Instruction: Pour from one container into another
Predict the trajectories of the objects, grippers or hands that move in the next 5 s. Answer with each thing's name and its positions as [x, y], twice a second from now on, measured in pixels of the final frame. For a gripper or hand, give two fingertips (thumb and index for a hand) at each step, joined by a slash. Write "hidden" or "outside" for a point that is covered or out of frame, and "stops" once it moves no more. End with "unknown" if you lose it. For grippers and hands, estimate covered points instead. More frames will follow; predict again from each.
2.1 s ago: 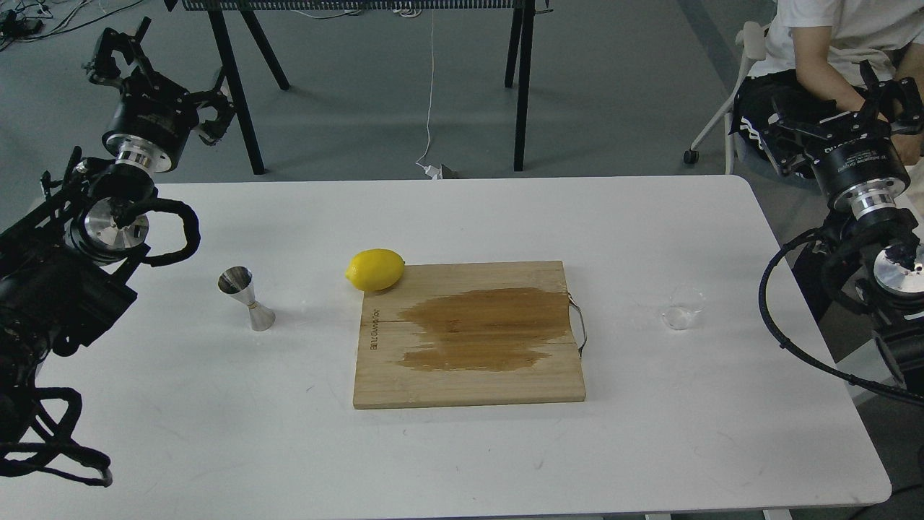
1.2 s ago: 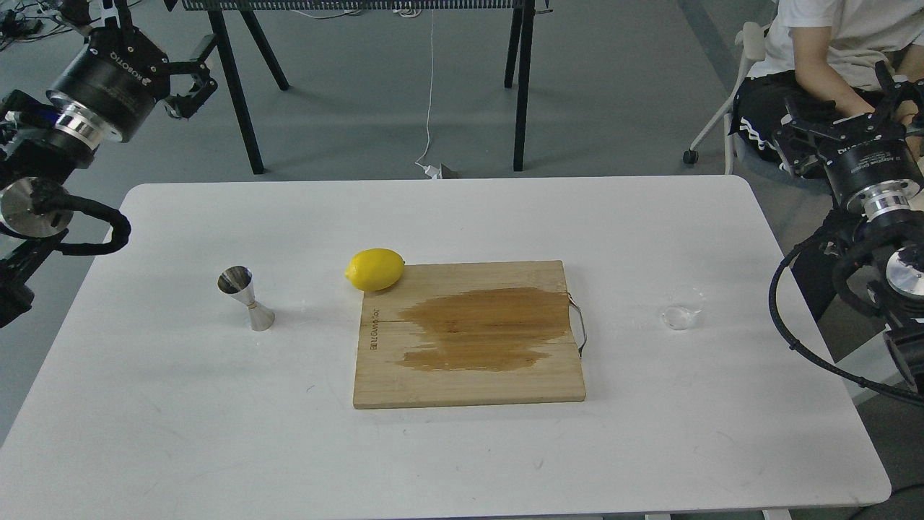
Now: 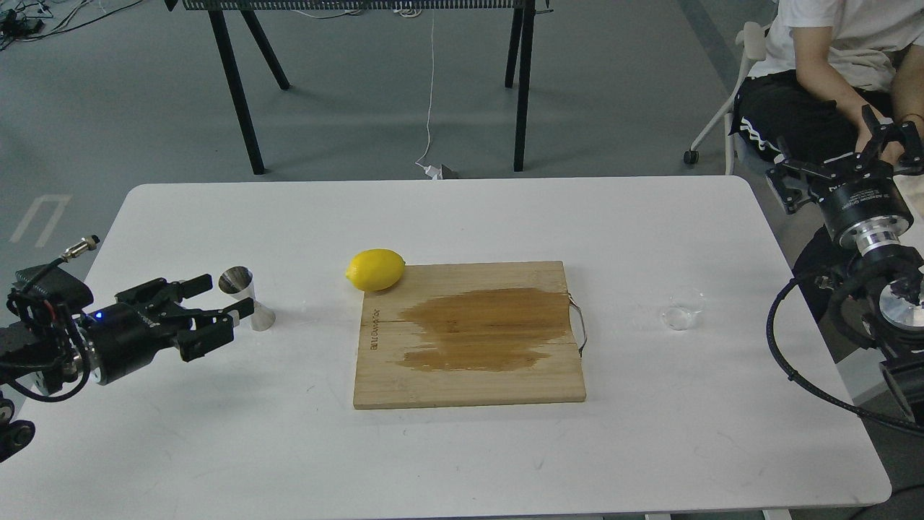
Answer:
steel jigger: [245, 296] [245, 296] [245, 296] [245, 296] [250, 264] [255, 230] [367, 198] [452, 238] [491, 282] [502, 293] [503, 297]
robot's left gripper: [245, 312]/[206, 289] [246, 327]/[208, 312] [270, 309]/[235, 297] [272, 305]/[244, 296] [261, 298]/[256, 296] [252, 247]/[247, 245] [389, 206]/[387, 203] [474, 250]/[472, 247] [500, 292]/[497, 288] [514, 306]/[502, 291] [516, 307]/[501, 288]
robot's right gripper: [866, 107]/[787, 135] [873, 109]/[793, 136] [892, 104]/[809, 129] [888, 103]/[805, 128] [889, 101]/[806, 125] [898, 94]/[813, 118] outside/[878, 124] outside/[909, 133] stops

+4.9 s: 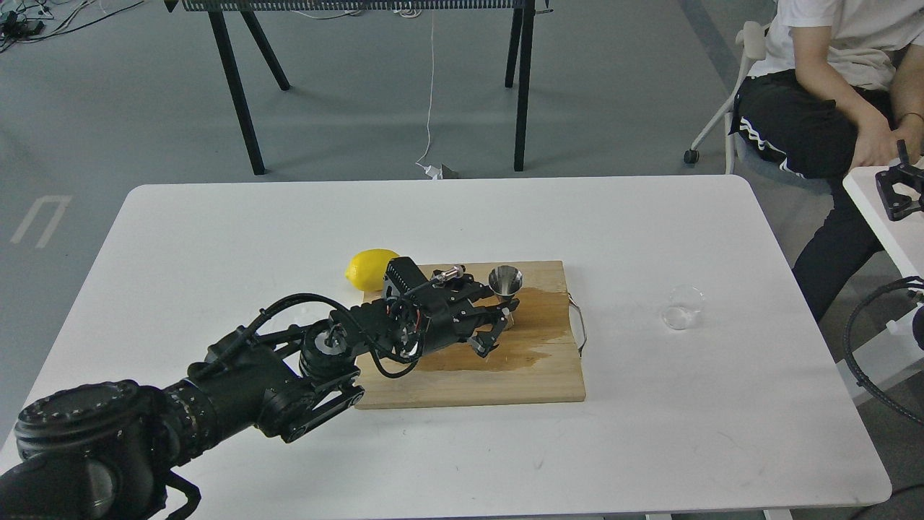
hand on the left: [895, 144]/[882, 168] [895, 144]/[882, 168] [895, 144]/[882, 168] [900, 144]/[890, 168] [904, 103]/[915, 108] [900, 84]/[914, 97] [887, 121]/[901, 137] [909, 137]/[918, 156] [920, 136]/[923, 155] [867, 128]/[839, 149] [751, 111]/[735, 127]
hand on the right: [897, 140]/[892, 165] [897, 140]/[892, 165] [897, 140]/[892, 165] [898, 139]/[896, 165] outside [895, 75]/[871, 120] [883, 116]/[860, 145] outside outside [863, 110]/[868, 123] [846, 123]/[836, 136]
robot's left gripper: [517, 306]/[505, 290] [517, 312]/[495, 284] [490, 326]/[462, 289] [420, 305]/[381, 265] [296, 125]/[279, 154] [132, 58]/[203, 111] [117, 60]/[191, 110] [116, 60]/[190, 110] [129, 62]/[203, 111] stops
robot's right gripper: outside/[910, 138] outside/[913, 136] outside/[911, 139] outside/[890, 172] [902, 233]/[824, 250] [809, 318]/[746, 336] [762, 298]/[703, 313] [720, 322]/[666, 328] [715, 311]/[664, 315] [708, 308]/[665, 311] [691, 308]/[662, 310]

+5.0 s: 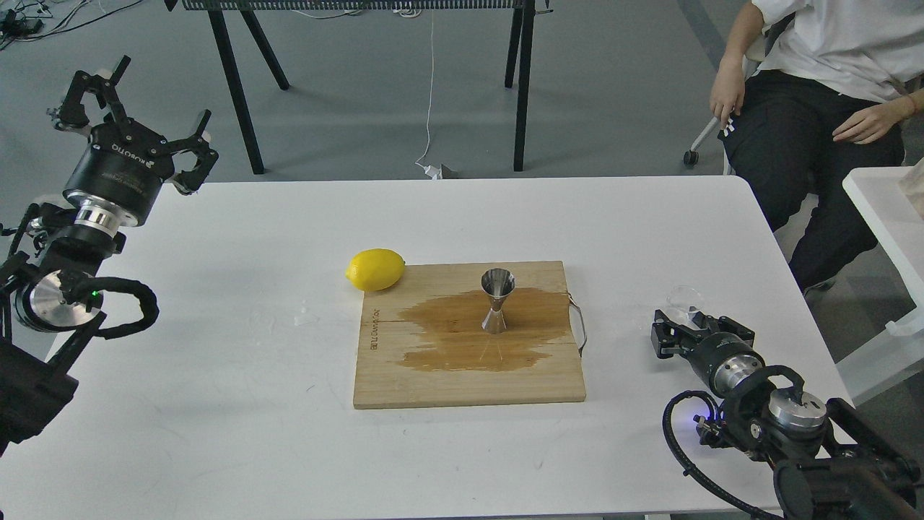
small clear glass cup: [681, 308] [680, 300] [619, 271] [558, 241] [524, 234] [517, 239] [512, 237] [512, 228] [506, 232] [499, 242] [502, 244]
hand on the left: [739, 110]/[725, 124] [741, 117]/[725, 136] [741, 104]/[727, 117] [742, 91]/[728, 98] [749, 69]/[737, 72] [754, 53]/[742, 56] [751, 42]/[736, 47] [768, 49]/[755, 60] [817, 62]/[807, 78] [816, 57]/[806, 73] [816, 54]/[806, 70]
hand on the right: [845, 124]/[833, 137] [839, 131]/[826, 144] outside outside outside outside outside [829, 111]/[819, 126] [810, 62]/[794, 80] [811, 57]/[788, 72] [811, 53]/[783, 68]
robot's left gripper: [126, 62]/[200, 111] [124, 62]/[198, 110] [119, 63]/[194, 110] [117, 65]/[192, 113] [112, 67]/[187, 114] [110, 66]/[186, 113] [103, 64]/[180, 112] stops
robot's right gripper: [691, 308]/[662, 310] [683, 297]/[665, 298] [642, 250]/[624, 257] [570, 217]/[555, 232] [527, 216]/[517, 233] [523, 223]/[516, 240] [518, 218]/[513, 235] [516, 210]/[513, 227] [513, 212]/[511, 228] [503, 219]/[504, 235] [508, 219]/[510, 234]

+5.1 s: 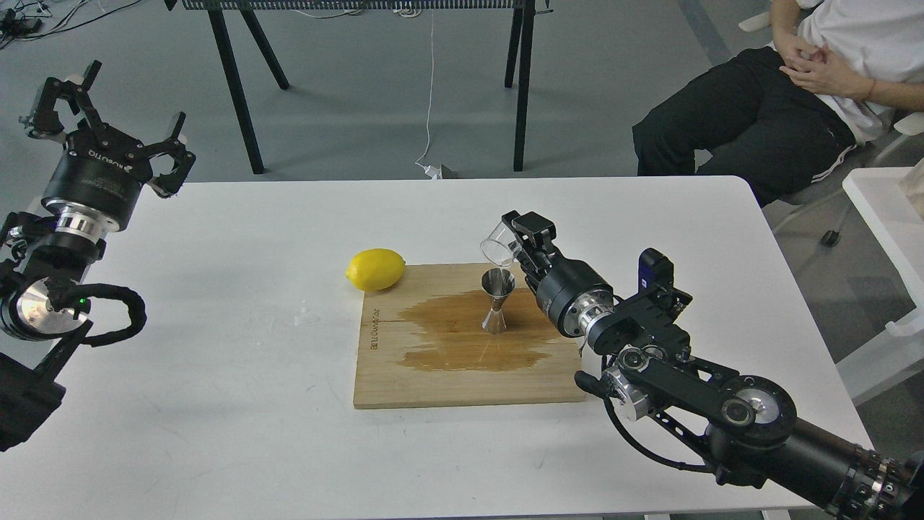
small clear glass cup: [502, 244] [502, 248] [496, 250] [494, 245] [500, 239] [534, 226] [622, 214] [694, 243] [670, 291] stops
hand on the left: [816, 53]/[806, 69] [836, 56]/[814, 69] stops
robot's right gripper: [508, 220]/[510, 234] [506, 222]/[510, 236] [494, 224]/[500, 236] [498, 220]/[505, 230] [493, 220]/[502, 228] [529, 201]/[533, 215] [620, 189]/[611, 207] [720, 234]/[702, 242] [673, 287]/[656, 291] [683, 308]/[660, 312] [696, 308]/[655, 315]

